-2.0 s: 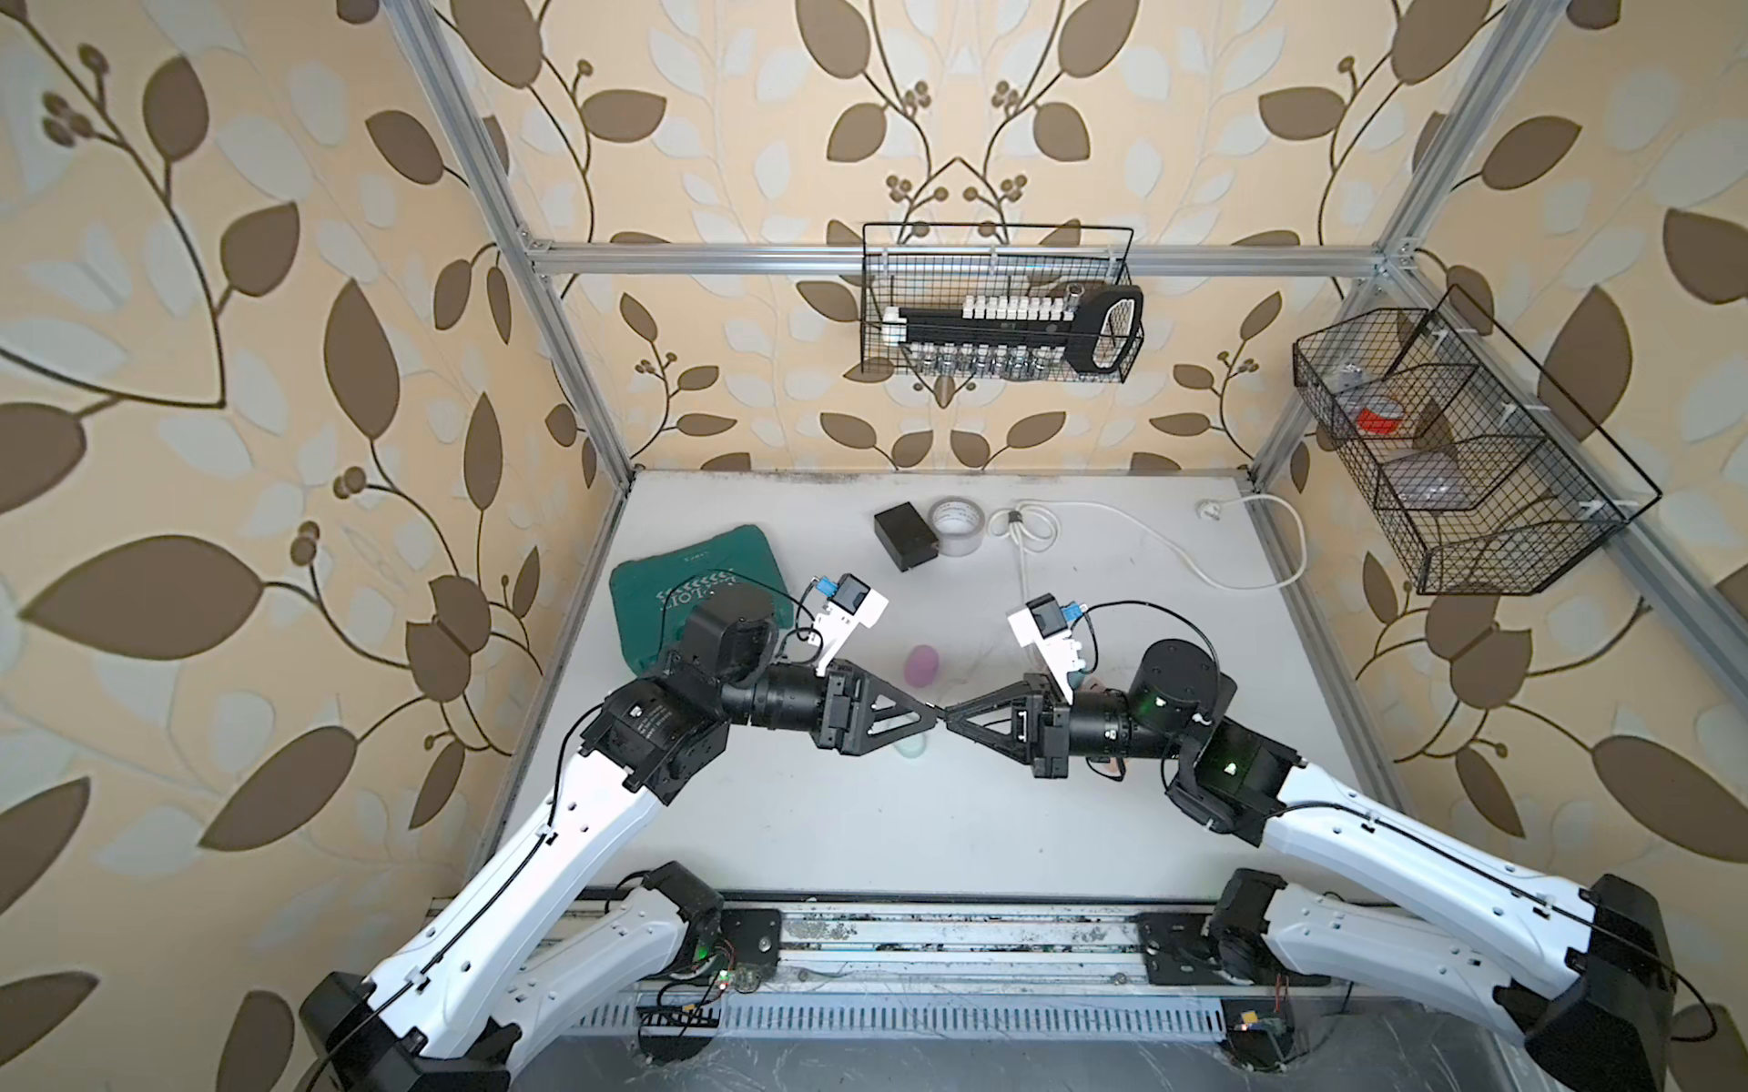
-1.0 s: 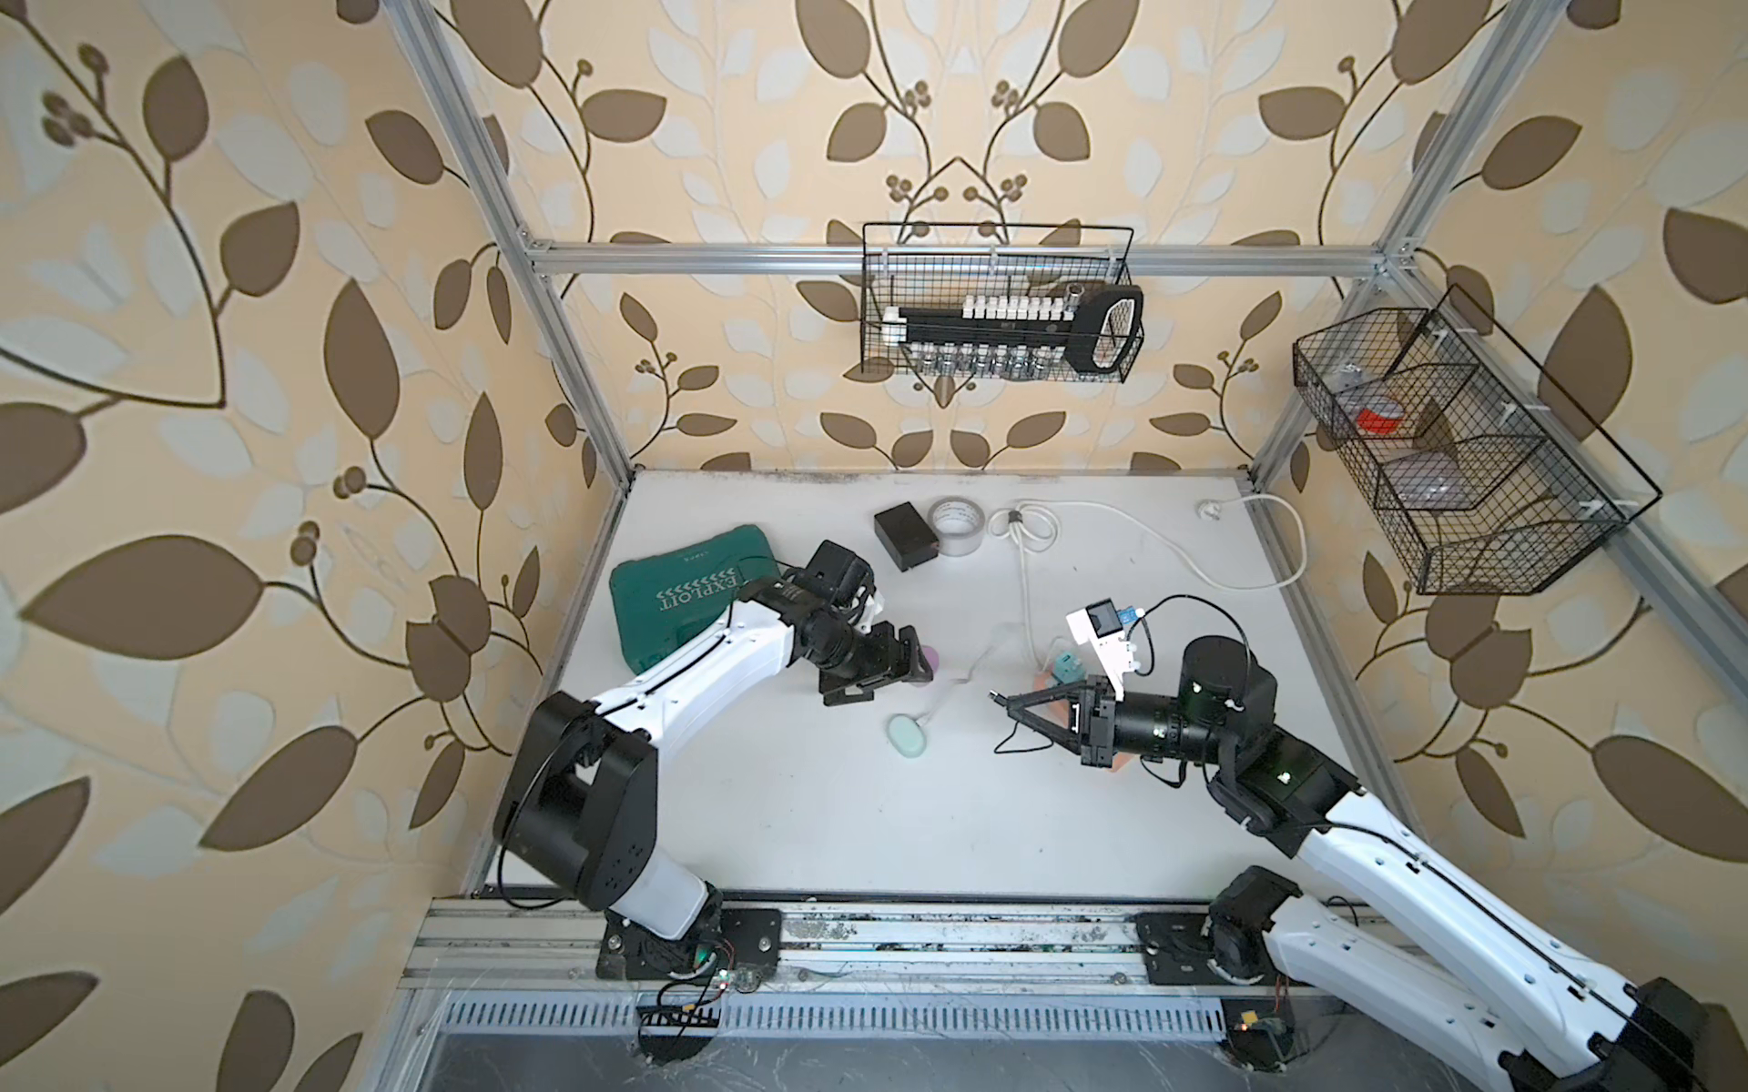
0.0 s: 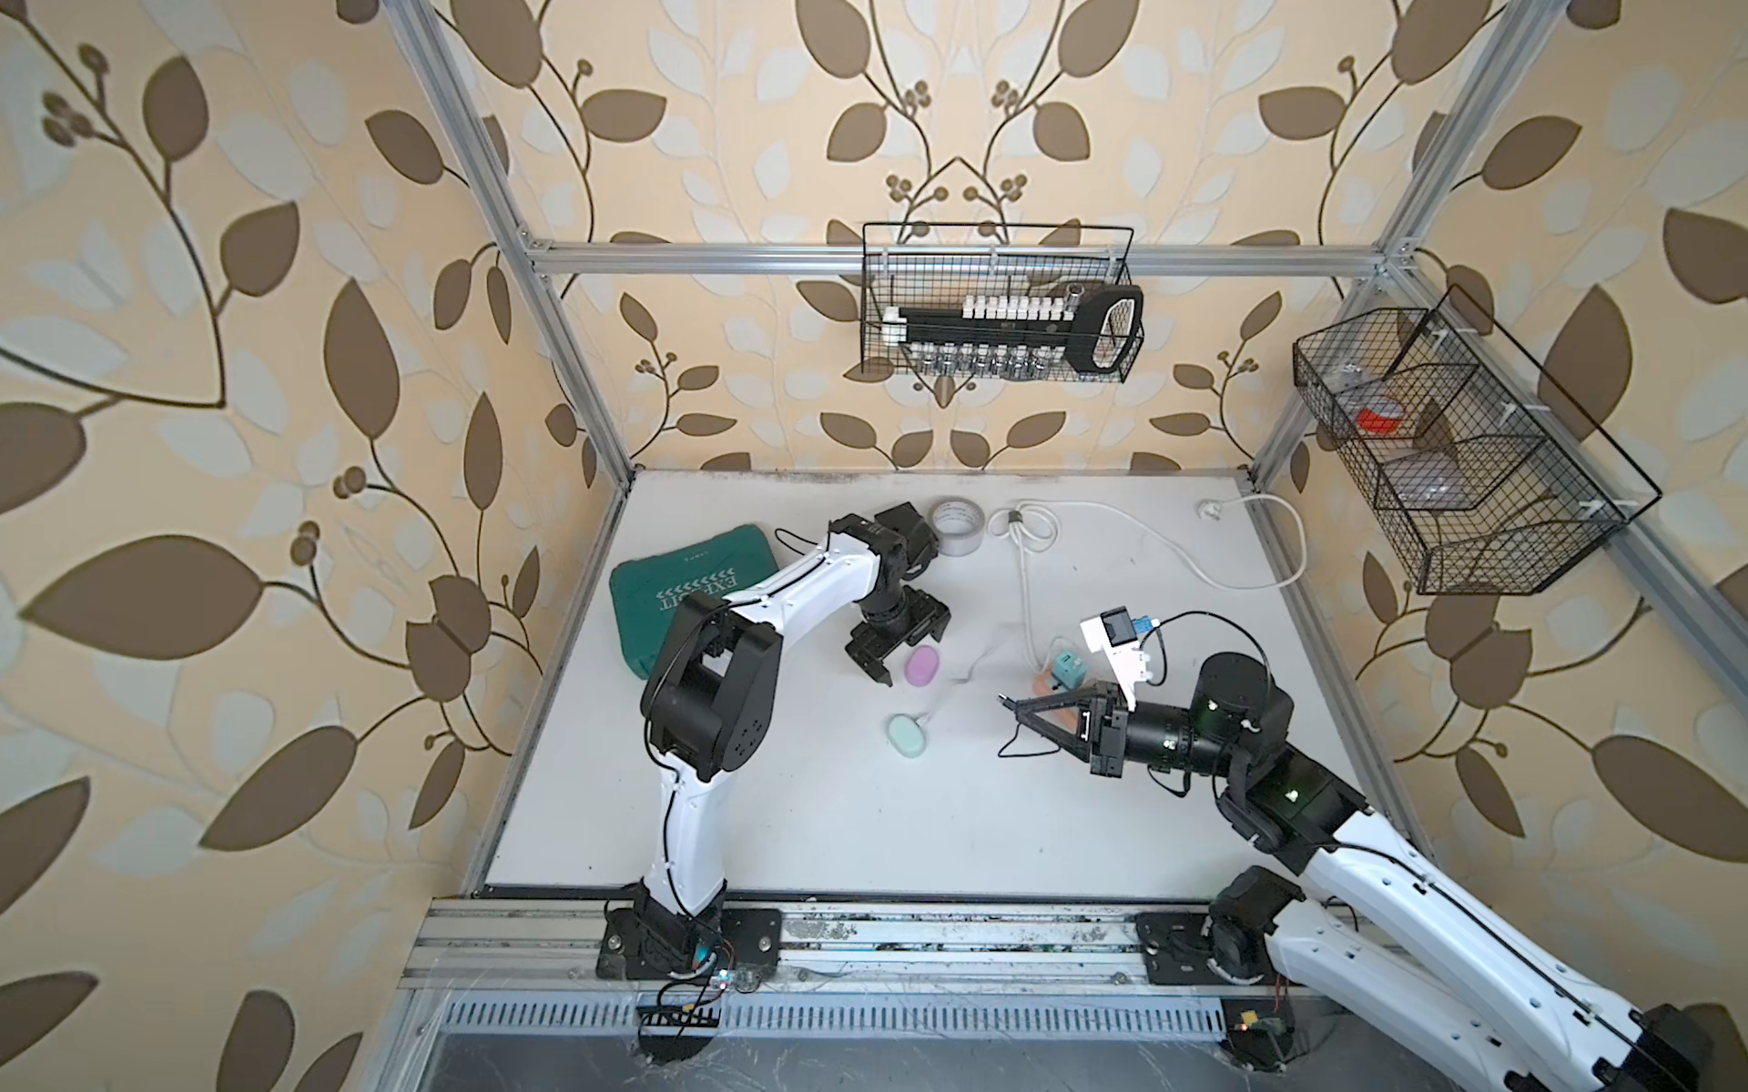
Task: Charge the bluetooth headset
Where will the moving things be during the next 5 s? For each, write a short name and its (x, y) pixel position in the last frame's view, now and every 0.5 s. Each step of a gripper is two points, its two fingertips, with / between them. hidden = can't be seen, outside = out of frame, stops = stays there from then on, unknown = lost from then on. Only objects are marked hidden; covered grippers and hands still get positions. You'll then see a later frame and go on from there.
black charging cable: (1030, 745) (1034, 745) (1036, 745) (1038, 747) (1034, 752) (1016, 744) (1001, 729) (995, 713) stops
robot's left gripper: (892, 682)/(937, 641) (904, 687)/(945, 646) (907, 694)/(943, 654) (916, 687)/(939, 660) (903, 686)/(930, 659) (881, 649)/(912, 616) (892, 662)/(925, 631) (881, 657)/(913, 625) (876, 657)/(908, 624) stops
robot's right gripper: (1018, 713)/(1018, 712) (1023, 712)/(1024, 711) (1027, 713)/(1027, 712) (1032, 712)/(1032, 711) (1030, 723)/(1030, 722) (1009, 712)/(1009, 712) (958, 695)/(959, 695) (931, 678)/(932, 678) (916, 663)/(917, 662) (911, 656)/(912, 656) (906, 650)/(907, 650)

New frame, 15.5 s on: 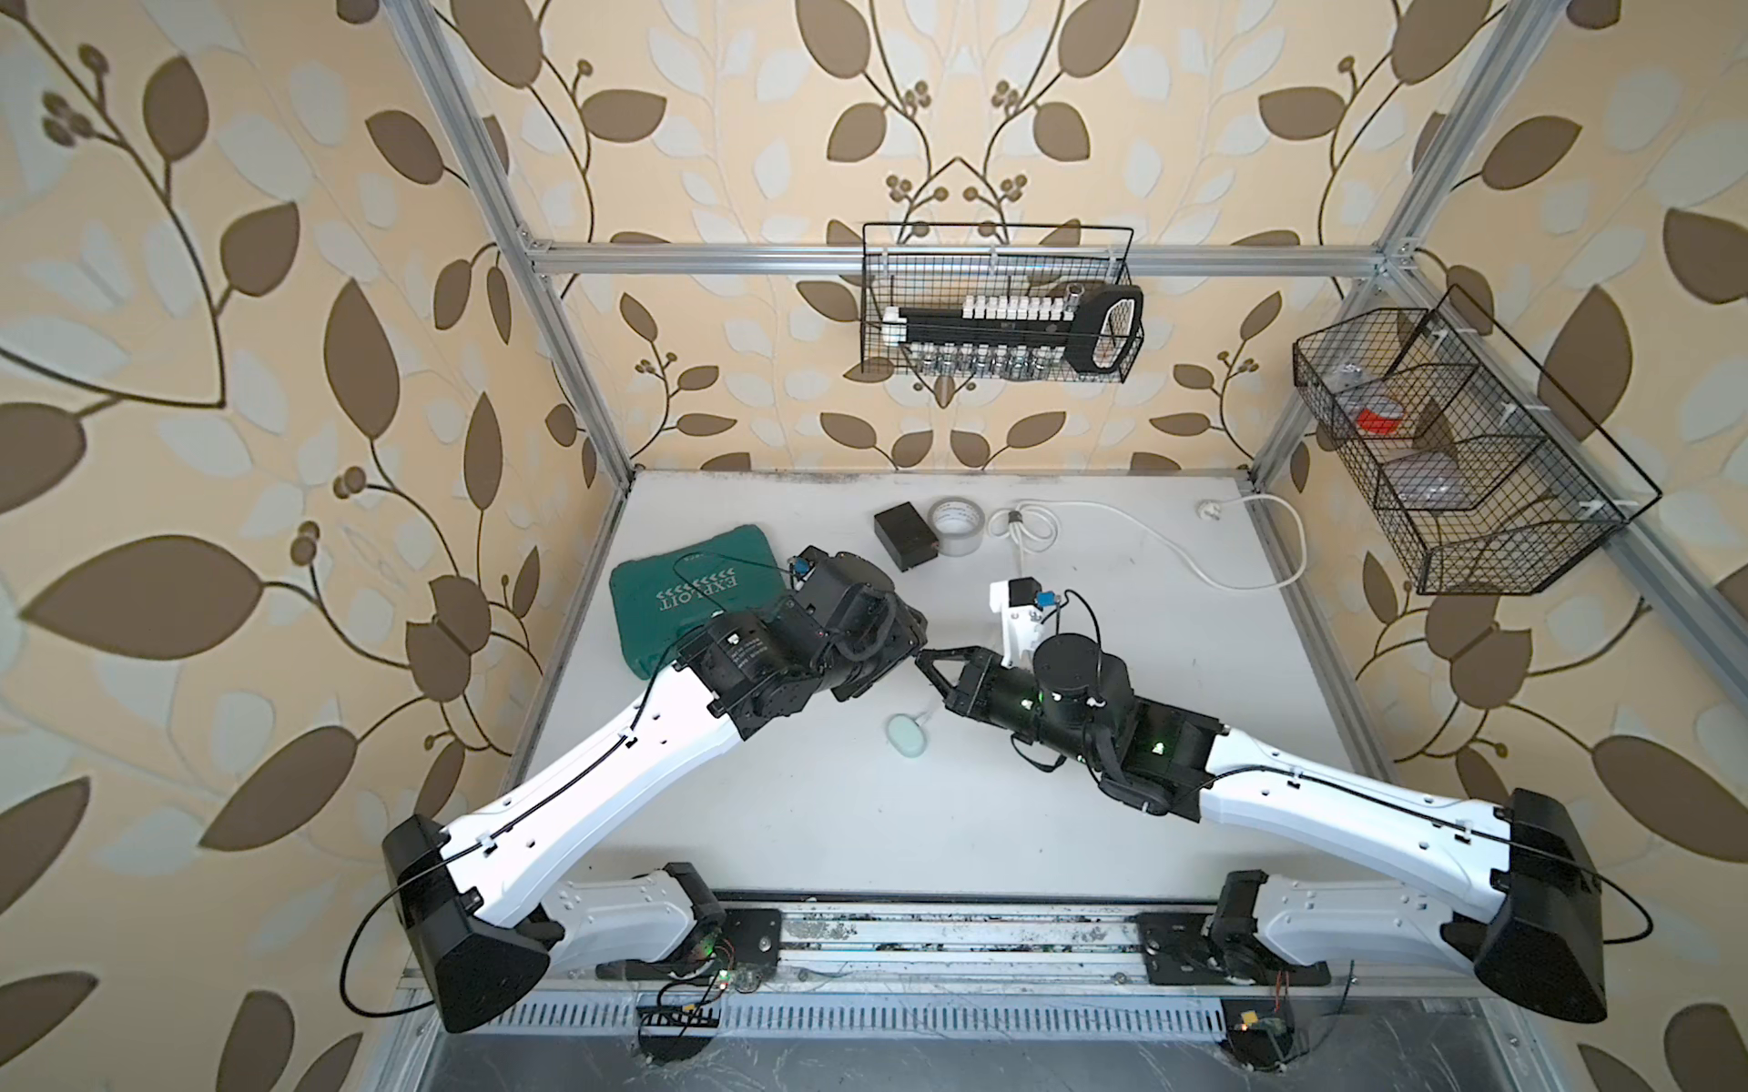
black charging cable: (1008, 718) (997, 713) (991, 709) (989, 705) (989, 704) (990, 703) (991, 702) (988, 693) (978, 699) (968, 733) (965, 759)
robot's left gripper: (882, 649)/(918, 620) (874, 647)/(910, 619) (869, 642)/(906, 614) (863, 635)/(899, 607) (858, 631)/(895, 603) (859, 629)/(896, 601) (857, 628)/(893, 600) (847, 635)/(884, 607) (839, 657)/(877, 629) (807, 764)/(847, 739) (815, 785)/(854, 764)
robot's right gripper: (921, 657)/(922, 657) (910, 653)/(911, 653) (904, 645)/(906, 646) (897, 638)/(898, 638) (893, 634)/(894, 635) (895, 632)/(896, 632) (893, 631)/(894, 631) (915, 631)/(922, 632) (997, 652)/(1011, 649) (1040, 688)/(1059, 685) (1045, 696)/(1064, 695)

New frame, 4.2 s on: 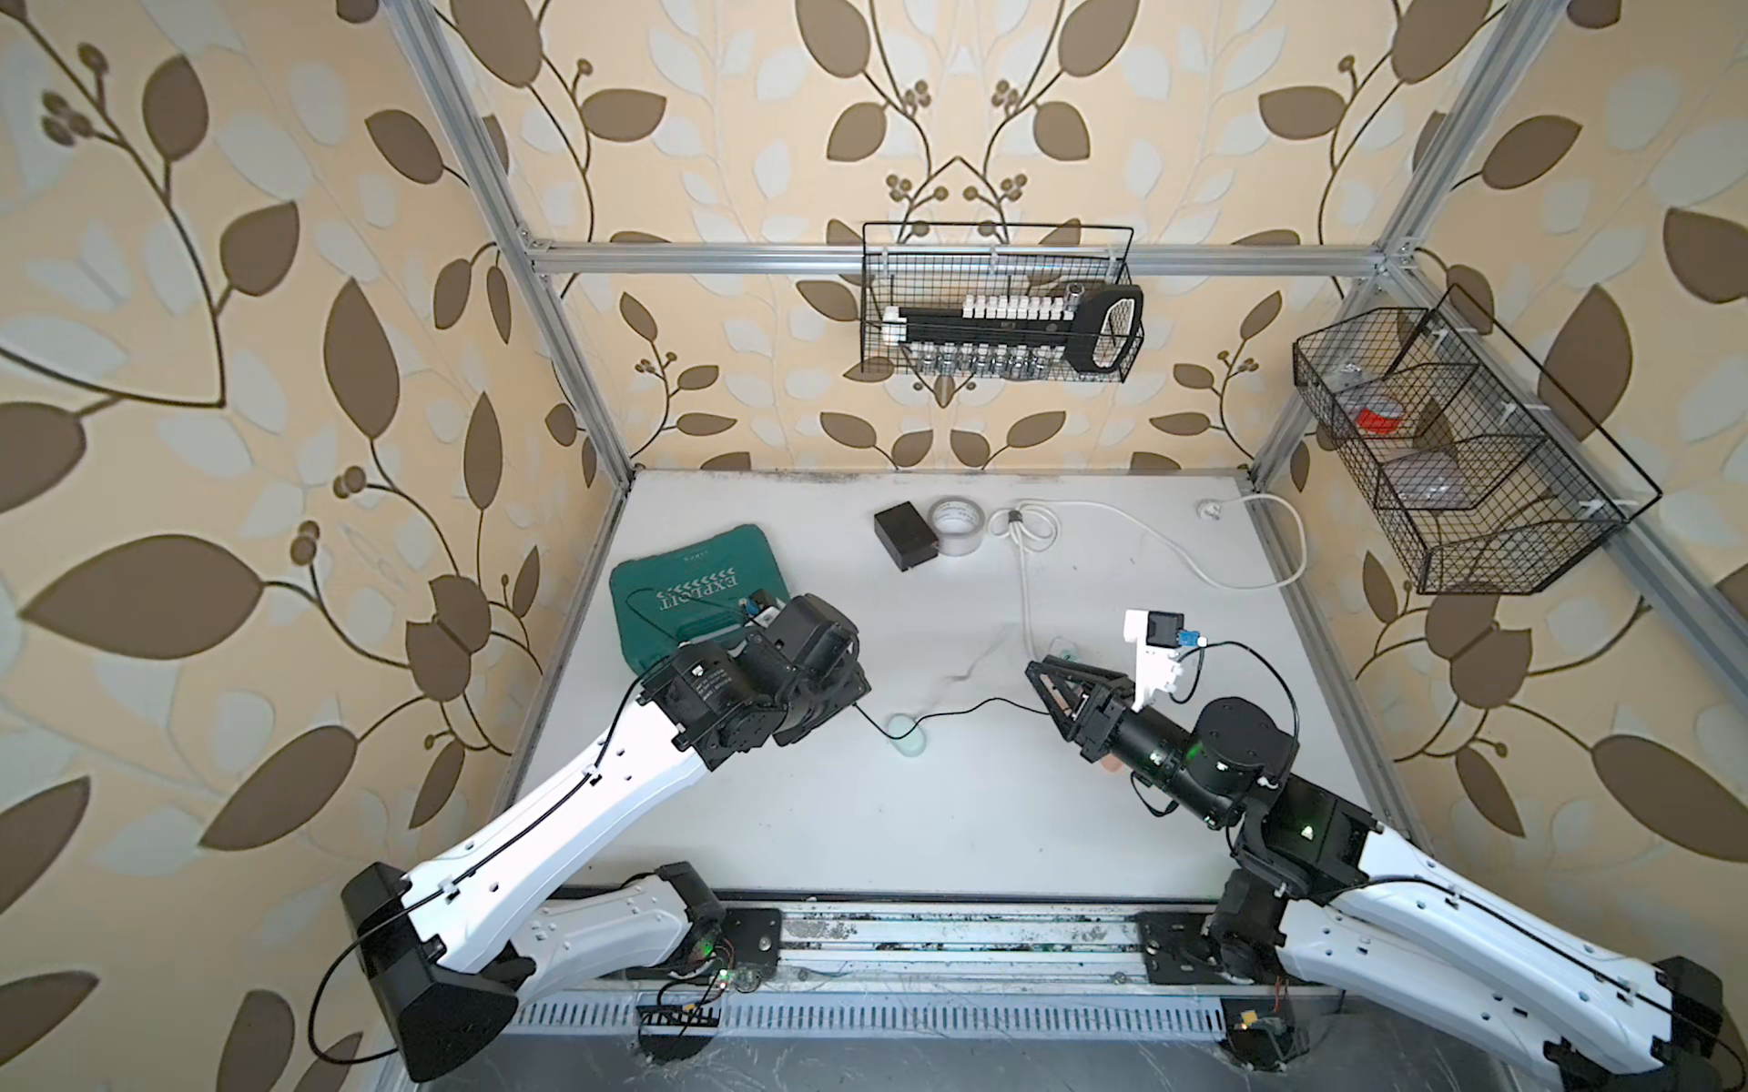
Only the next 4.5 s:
black charging cable: (972, 707) (966, 750) (967, 759) (970, 755) (975, 726) stops
robot's left gripper: (819, 698)/(858, 670) (808, 781)/(849, 758) (816, 788)/(855, 769) (817, 789)/(856, 772) (801, 781)/(864, 754) (756, 716)/(828, 679) (668, 626)/(745, 596) (659, 644)/(729, 631) (680, 654)/(745, 641) (700, 643)/(764, 635)
robot's right gripper: (1028, 667)/(1044, 664) (1042, 691)/(1061, 689) (1046, 695)/(1065, 694) (1049, 694)/(1069, 693) (1052, 694)/(1072, 693) (1068, 666)/(1120, 663) (1186, 554)/(1266, 584) (1220, 617)/(1297, 646) (1194, 598)/(1269, 620) (1151, 627)/(1220, 639)

